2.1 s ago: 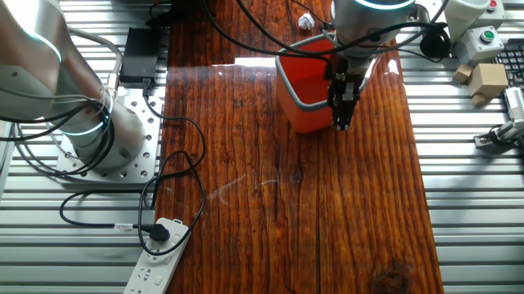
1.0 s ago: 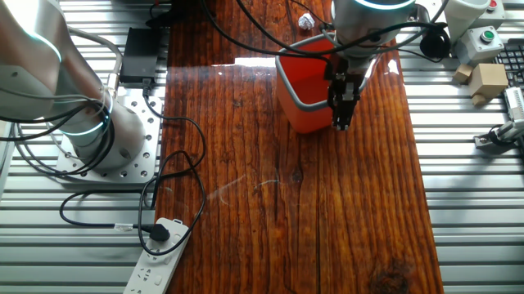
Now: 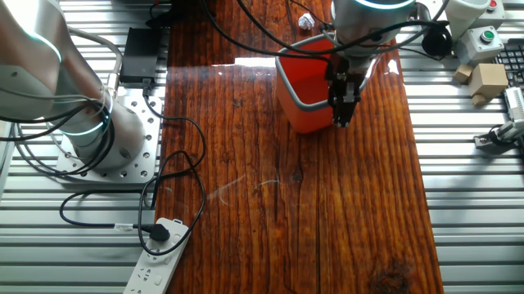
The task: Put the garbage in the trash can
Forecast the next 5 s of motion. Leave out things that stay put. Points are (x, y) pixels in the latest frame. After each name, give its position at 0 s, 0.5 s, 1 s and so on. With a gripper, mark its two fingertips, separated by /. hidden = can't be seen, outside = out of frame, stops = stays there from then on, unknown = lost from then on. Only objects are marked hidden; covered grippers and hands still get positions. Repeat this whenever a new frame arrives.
gripper: (332, 83)/(338, 124) (331, 92)/(337, 117) (341, 84)/(341, 84) (344, 81)/(344, 81) (345, 81)/(345, 81) (345, 81)/(345, 81) (346, 81)/(346, 81) (345, 81)/(345, 81) (342, 50)/(342, 50) (329, 22)/(329, 22) (321, 12)/(321, 12)

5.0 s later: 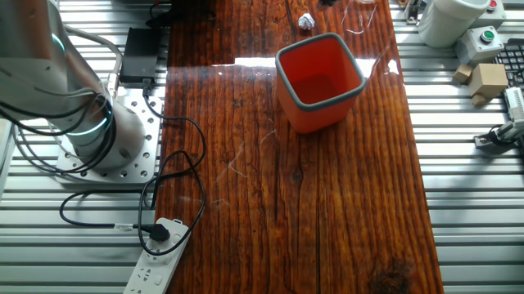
gripper: (321, 12)/(321, 12) (321, 12)/(321, 12) (321, 12)/(321, 12) (321, 12)/(321, 12) (318, 9)/(319, 11) (311, 5)/(317, 15) (308, 7)/(316, 21) (304, 8)/(314, 24) stops

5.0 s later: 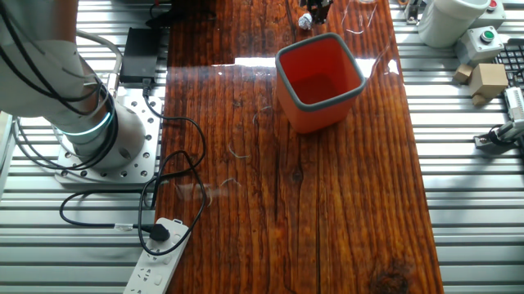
crumpled white paper ball: (306, 21) (306, 21) (306, 21) (306, 18) (306, 9) (303, 1) (300, 1) (300, 1) (300, 1) (299, 11) (298, 21)
gripper: (304, 11)/(314, 28) (303, 14)/(313, 31) (304, 16)/(313, 31) (308, 20)/(311, 26) (308, 4)/(313, 11) (301, 0)/(306, 7) outside/(308, 5) outside/(306, 6) outside/(305, 6) (305, 2)/(309, 9) (301, 17)/(306, 24)

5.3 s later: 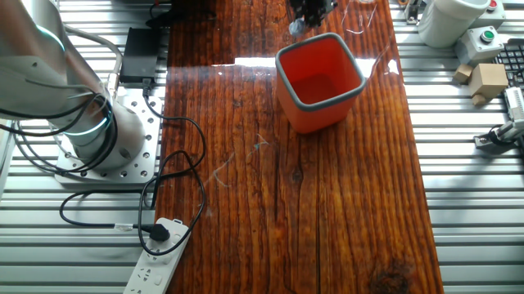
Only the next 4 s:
crumpled white paper ball: (298, 27) (298, 26) (299, 30) (301, 41) (305, 56) hidden (308, 98) stops
gripper: (298, 27)/(304, 33) (300, 24)/(306, 30) (301, 24)/(305, 31) (305, 33)/(308, 41) (308, 55)/(314, 62) (309, 64)/(316, 72) (301, 44)/(322, 67) (302, 20)/(315, 43) (299, 7)/(301, 12)

